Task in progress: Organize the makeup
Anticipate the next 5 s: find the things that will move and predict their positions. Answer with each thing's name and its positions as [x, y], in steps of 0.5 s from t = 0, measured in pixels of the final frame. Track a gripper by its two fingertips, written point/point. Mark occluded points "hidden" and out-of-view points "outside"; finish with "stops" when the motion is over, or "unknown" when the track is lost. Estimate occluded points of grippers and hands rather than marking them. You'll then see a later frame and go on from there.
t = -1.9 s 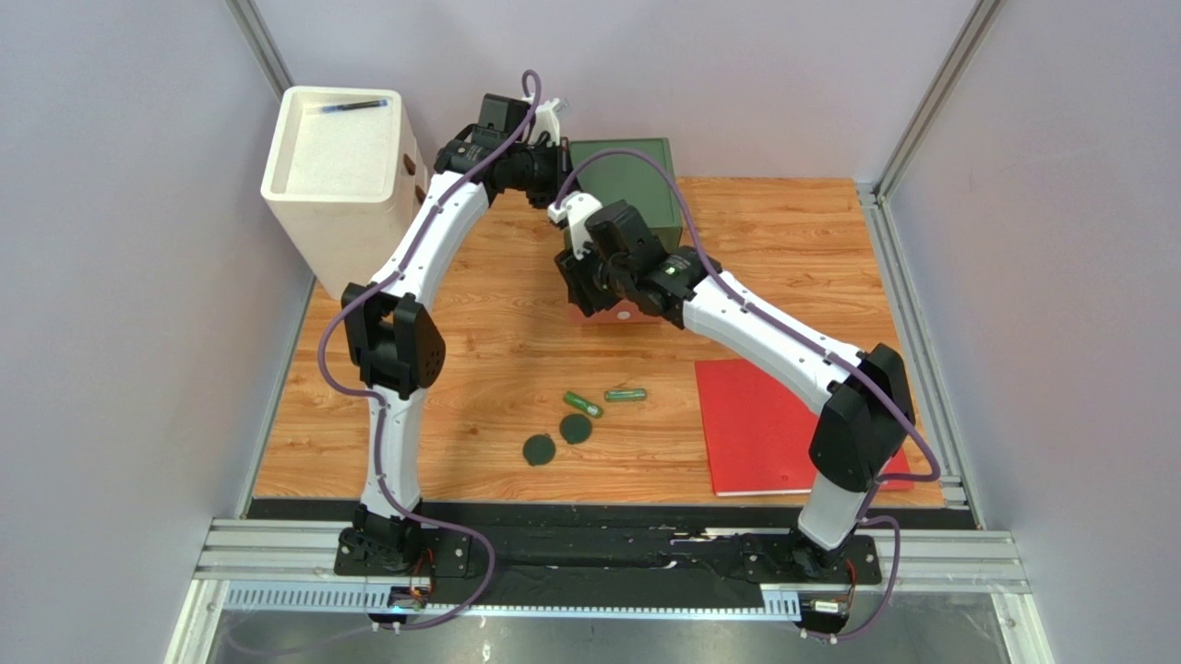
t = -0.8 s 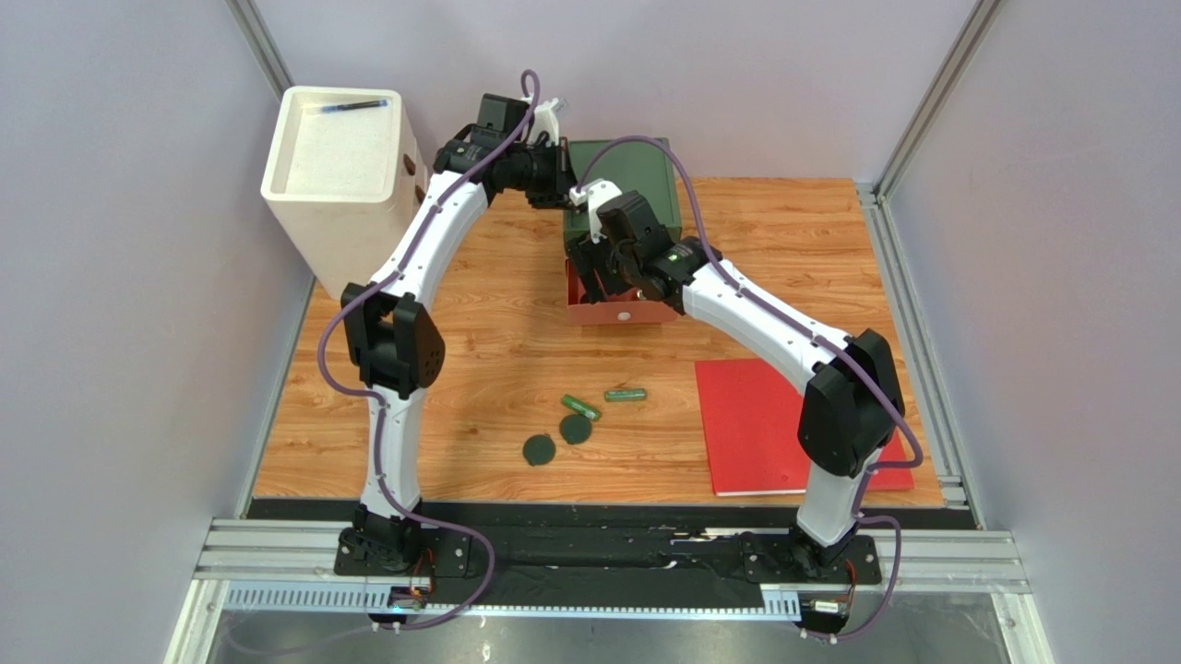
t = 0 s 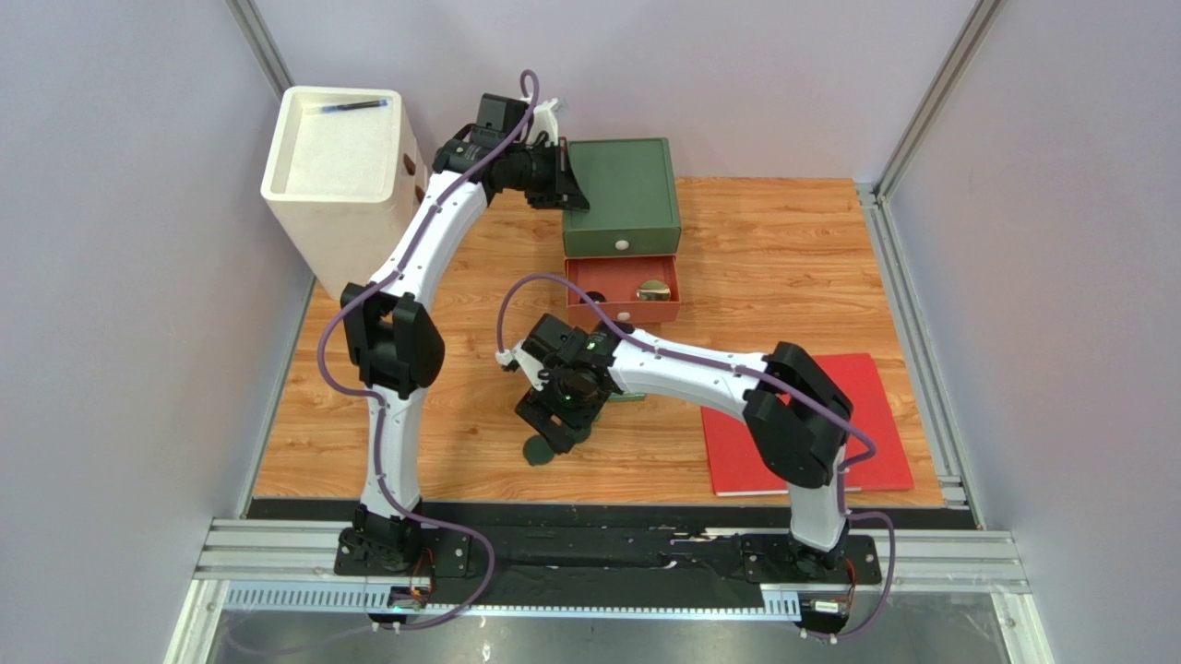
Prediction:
dark green round compact: [576, 428] [576, 428] [576, 428] [577, 429] [583, 437] hidden hidden hidden [603, 291] stops
robot's right gripper: [558, 452]/[582, 420] [546, 457]/[572, 427] [550, 457]/[573, 430] [571, 435]/[571, 435] [578, 439]/[578, 439] [575, 370]/[575, 370] [602, 263]/[602, 263] [586, 284]/[617, 264] [553, 390]/[570, 364] [544, 457]/[556, 429] [541, 454]/[541, 452]

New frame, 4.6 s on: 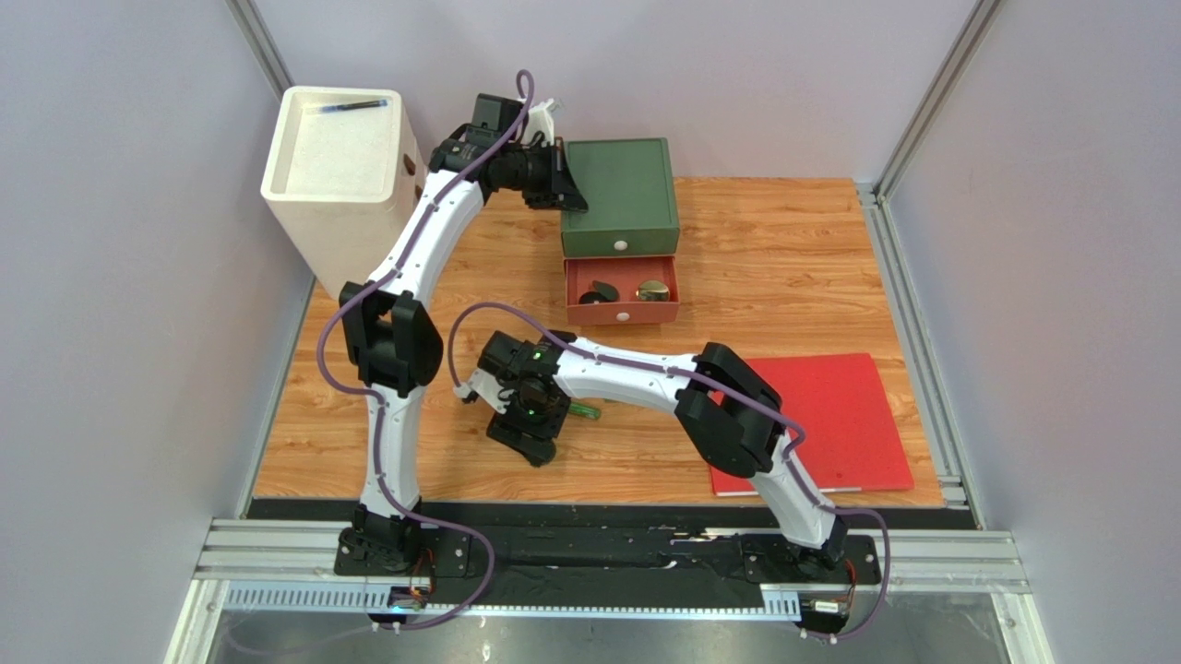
dark green round compact: [539, 450] [534, 464] [544, 447] [560, 393] [561, 391] hidden [565, 386] [566, 384] [565, 386] hidden hidden
robot's right gripper: [539, 464]/[551, 435] [541, 453]/[541, 453] [551, 430]/[551, 430] [574, 342]/[574, 342] [559, 370]/[572, 352] [552, 420]/[566, 397] [553, 408]/[568, 384] [557, 398]/[574, 374] [562, 391]/[562, 391] [560, 351]/[560, 351] [600, 271]/[602, 270]

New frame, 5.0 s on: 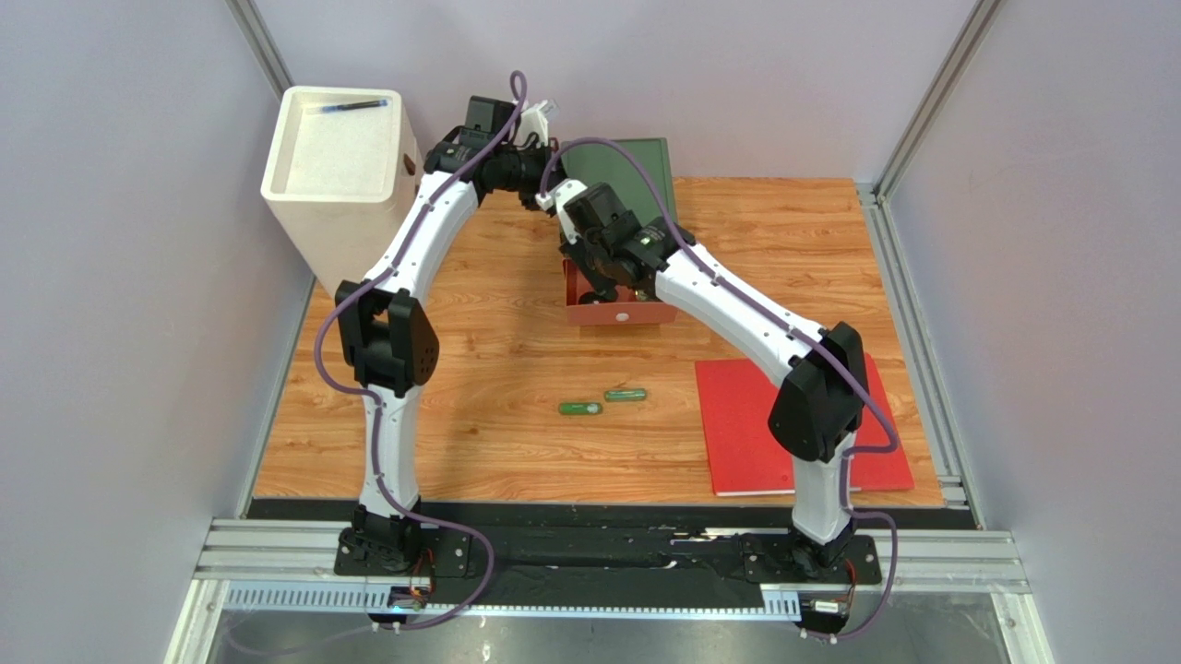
red drawer: [622, 290] [622, 290] [622, 290] [622, 290] [619, 273] stops
robot's right gripper: [598, 274]/[599, 274] [598, 281]/[605, 276] [592, 322]/[592, 322] [625, 324]/[625, 324] [626, 295]/[626, 295] [621, 265]/[621, 265] [625, 283]/[659, 286] [626, 315]/[648, 331] [621, 309]/[624, 331] [625, 297]/[626, 317] [624, 288]/[624, 304]

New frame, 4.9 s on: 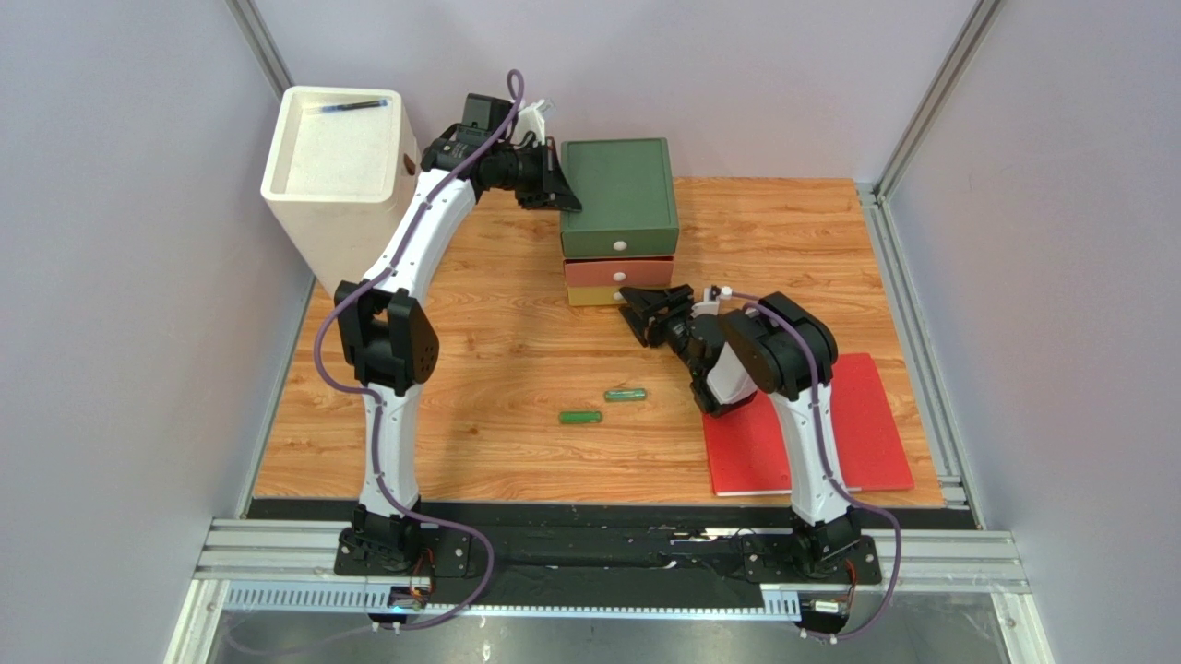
yellow drawer: [618, 290] [618, 290] [618, 290] [618, 290] [619, 297] [619, 308] stops
robot's right gripper: [623, 288]/[623, 305] [622, 289]/[622, 302] [619, 291]/[618, 299] [620, 292]/[619, 296] [620, 302]/[620, 306] [621, 329]/[620, 331] [621, 334]/[620, 353] [598, 310]/[614, 322] [623, 384]/[648, 373] [617, 413]/[641, 390] [627, 395]/[629, 394]

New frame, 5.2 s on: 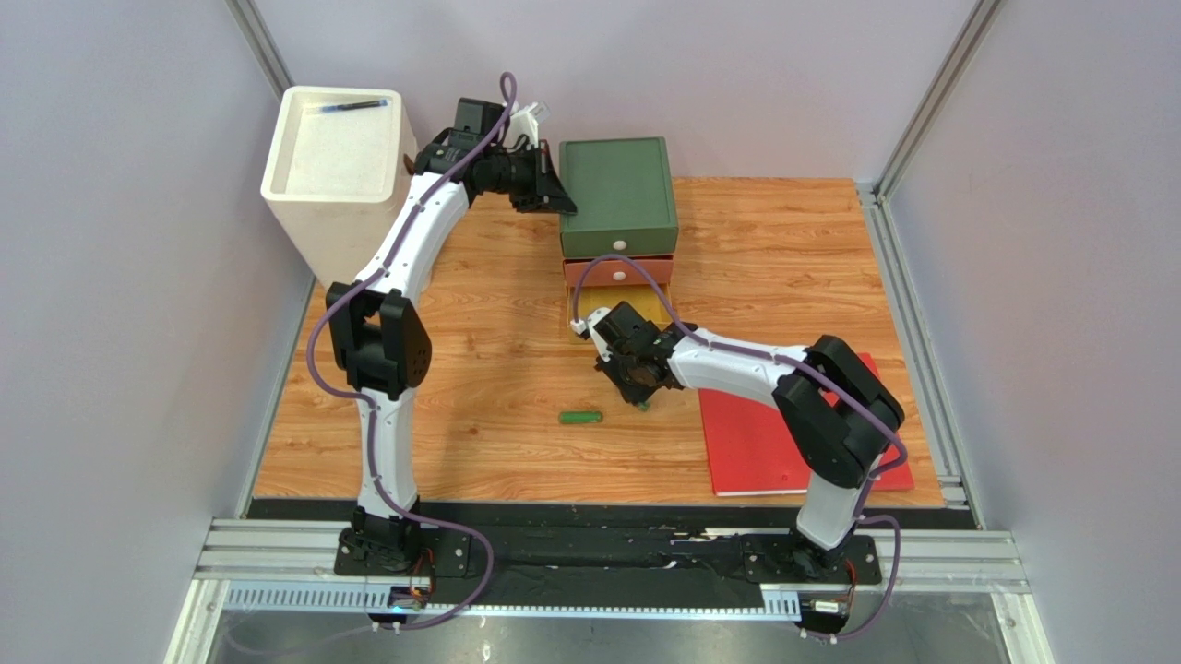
green makeup tube: [633, 397] hidden hidden hidden [620, 310] [606, 322] hidden hidden hidden hidden hidden
robot's right gripper: [633, 394]/[634, 393] [608, 317]/[610, 316] [593, 305]/[611, 291] [584, 329]/[604, 308] [569, 441]/[578, 416] [572, 429]/[581, 404] [576, 373]/[591, 350] [583, 364]/[598, 342] [584, 371]/[596, 353] [590, 369]/[592, 367] [589, 337]/[590, 335]

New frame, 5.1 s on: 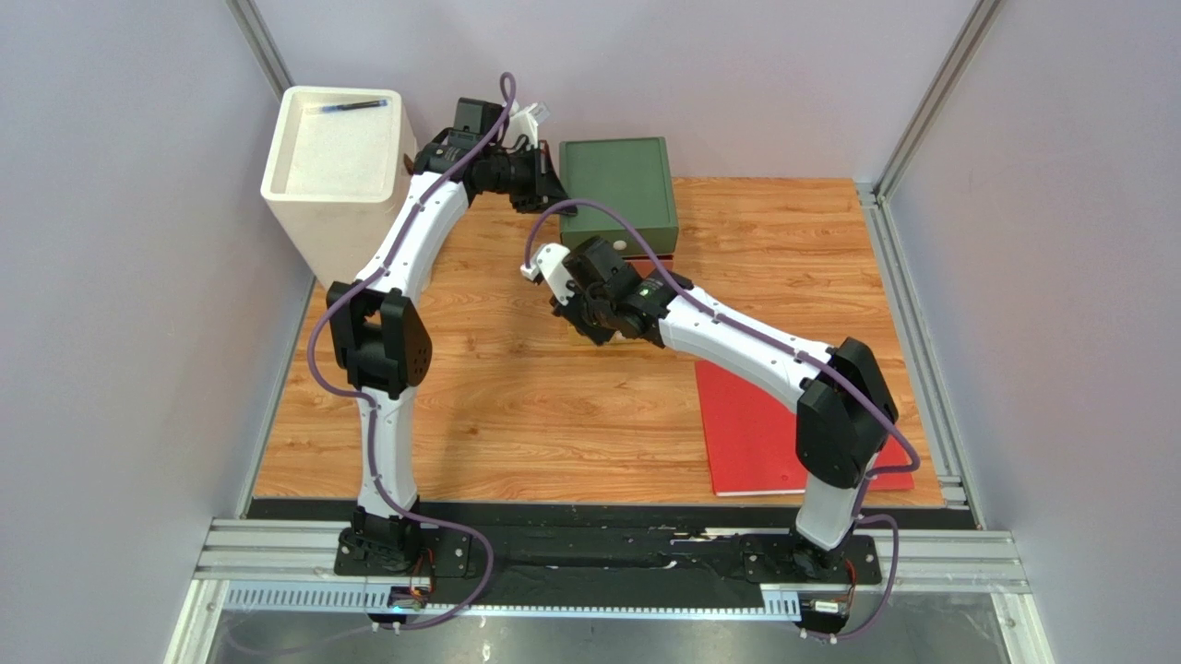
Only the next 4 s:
yellow drawer: hidden [618, 314] [618, 314] [618, 314] [618, 314] [618, 304] [617, 288] [605, 290] [605, 290]
robot's left gripper: [575, 211]/[575, 211] [575, 211]/[575, 211] [575, 211]/[575, 211] [576, 211]/[576, 211] [576, 211]/[576, 211] [576, 211]/[576, 211] [574, 211]/[574, 211] [533, 216]/[570, 212] [503, 216]/[545, 215]
robot's right gripper: [587, 326]/[589, 323] [597, 300]/[609, 287] [613, 299]/[613, 299] [613, 332]/[613, 332] [634, 345]/[634, 345] [627, 306]/[627, 306] [624, 294]/[624, 294] [642, 258]/[658, 270] [697, 243]/[751, 253]

